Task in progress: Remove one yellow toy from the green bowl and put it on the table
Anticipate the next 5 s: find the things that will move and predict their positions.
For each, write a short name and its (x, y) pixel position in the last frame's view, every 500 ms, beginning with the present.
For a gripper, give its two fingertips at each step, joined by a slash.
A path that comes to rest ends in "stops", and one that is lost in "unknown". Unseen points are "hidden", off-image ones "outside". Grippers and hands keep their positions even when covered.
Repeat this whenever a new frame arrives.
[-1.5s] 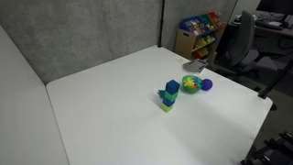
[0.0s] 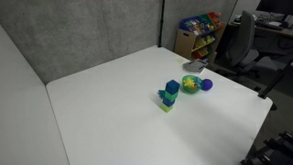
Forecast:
yellow spiky toy: (189, 82) (189, 82) (189, 82) (189, 82) (189, 82) (189, 82) (189, 82) (189, 83) (187, 78) (189, 79) (193, 87)
gripper: outside/(287, 76) (281, 66)/(266, 65) (256, 64)/(242, 65) (234, 69)/(222, 72) (219, 76)/(207, 78) (208, 77)/(197, 80) (197, 78)/(187, 80) (192, 81)/(184, 83) (190, 78)/(185, 78) (189, 72)/(185, 72) (195, 83)/(190, 84)

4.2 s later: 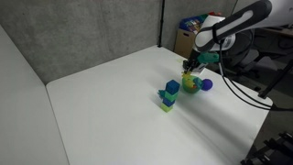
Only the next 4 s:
yellow spiky toy: (186, 75) (191, 83) (195, 92) (199, 108) (210, 117) stops
gripper: (189, 73)/(185, 74) (190, 75)/(186, 76) (198, 89)/(194, 89) (205, 95)/(196, 97) (209, 90)/(197, 92) (220, 80)/(207, 82) (239, 65)/(225, 68) (269, 41)/(254, 45) outside/(280, 32)

